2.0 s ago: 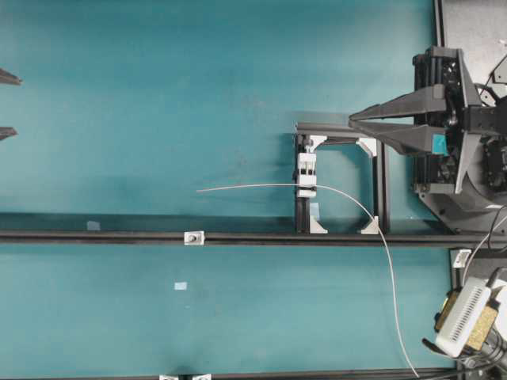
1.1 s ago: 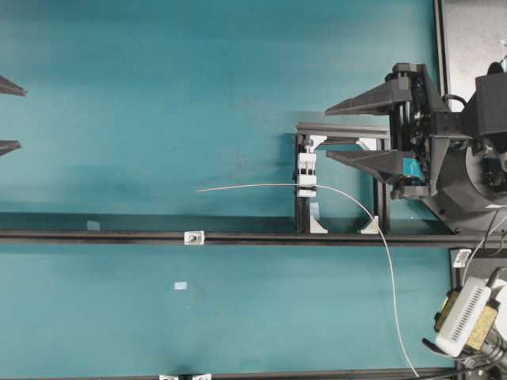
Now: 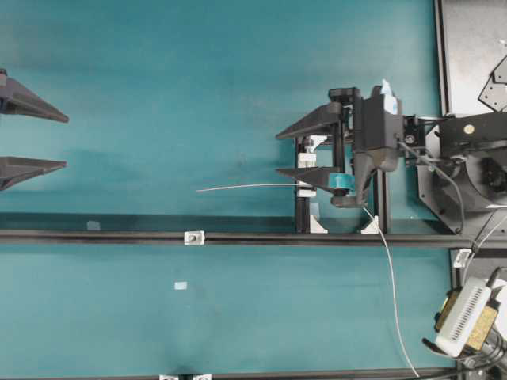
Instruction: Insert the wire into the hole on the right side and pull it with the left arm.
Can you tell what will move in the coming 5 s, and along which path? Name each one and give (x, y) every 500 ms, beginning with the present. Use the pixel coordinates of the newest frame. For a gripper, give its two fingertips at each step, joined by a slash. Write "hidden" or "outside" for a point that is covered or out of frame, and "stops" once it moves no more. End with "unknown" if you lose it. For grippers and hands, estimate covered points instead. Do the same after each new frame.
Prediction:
thin white wire: (363, 207) (363, 207) (363, 207) (363, 207) (363, 207) (363, 207) (357, 209) (343, 214) (344, 217) (351, 229) (355, 234)
robot's left gripper: (68, 121)/(66, 168) (73, 120)/(72, 166) (74, 120)/(73, 166) (74, 120)/(73, 166) (74, 120)/(73, 165) (74, 120)/(73, 165) (74, 120)/(73, 165) (74, 121)/(73, 165) (76, 128)/(75, 172) (97, 155)/(92, 198) (108, 188)/(98, 231)
robot's right gripper: (282, 175)/(284, 134) (263, 191)/(263, 151) (246, 195)/(248, 157) (240, 197)/(242, 160) (239, 193)/(242, 156) (240, 176)/(240, 174) (240, 176)/(240, 175) (247, 166)/(247, 165) (260, 161)/(260, 159) (270, 193)/(270, 192) (280, 216)/(280, 214)

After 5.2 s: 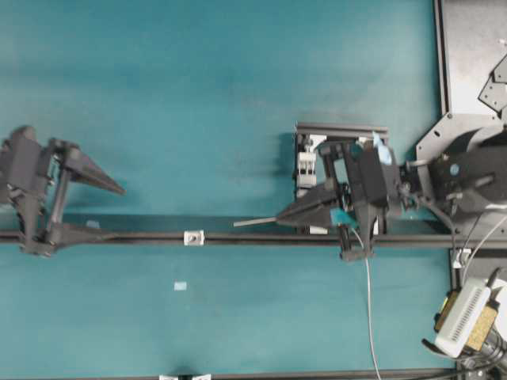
thin white wire: (356, 236) (346, 247) (336, 258) (329, 260) (324, 263) (322, 264) (321, 265) (320, 265) (314, 266) (306, 267) (296, 269)
robot's left gripper: (123, 194)/(114, 236) (140, 197)/(131, 239) (153, 201)/(145, 242) (157, 202)/(149, 242) (158, 202)/(150, 242) stops
robot's right gripper: (284, 220)/(284, 218) (269, 230)/(269, 228) (262, 246)/(262, 244) (257, 244)/(257, 243) (254, 247)/(255, 245) (251, 243)/(251, 242) (251, 243)/(251, 242) (248, 244)/(248, 243) (246, 244)/(246, 243) (238, 242)/(238, 241) (227, 239)/(227, 238)

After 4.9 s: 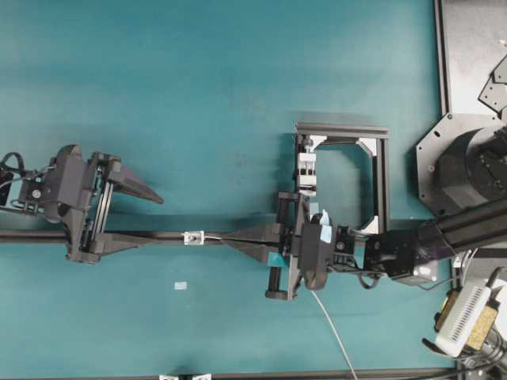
thin white wire: (297, 268) (290, 269) (285, 270) (283, 270) (282, 270) stops
robot's left gripper: (161, 203)/(154, 243) (164, 204)/(156, 244) (164, 204)/(156, 244) (163, 204)/(155, 244) (163, 205)/(155, 245) (163, 205)/(156, 245) (173, 209)/(166, 249) (179, 210)/(172, 249) (175, 230)/(175, 230) stops
robot's right gripper: (229, 239)/(229, 238) (221, 238)/(221, 237) (215, 238)/(215, 237) (212, 239)/(212, 238) (211, 239)/(211, 238) (209, 240)/(209, 238) (209, 239)/(209, 238) (209, 239)/(210, 238) (209, 239)/(210, 238) (210, 240)/(210, 239) (206, 268)/(213, 221)

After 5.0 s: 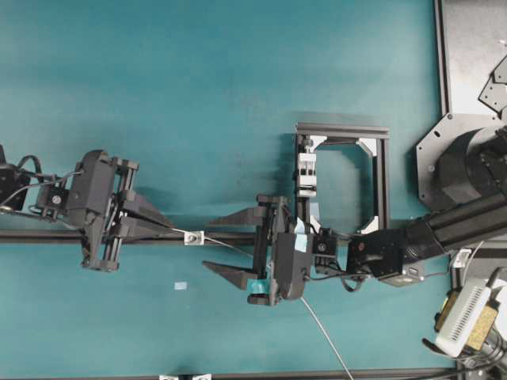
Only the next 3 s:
thin white wire: (279, 272) (266, 268) (253, 263) (240, 259) stops
robot's left gripper: (173, 231)/(173, 231) (149, 228)/(149, 228) (108, 223)/(108, 223) (80, 217)/(80, 217) (81, 214)/(79, 224) (84, 193)/(73, 244) (86, 173)/(77, 225)
robot's right gripper: (206, 267)/(213, 220) (211, 269)/(217, 221) (211, 268)/(217, 221) (211, 268)/(217, 221) (211, 269)/(217, 221) (211, 269)/(217, 221) (216, 256)/(223, 208)

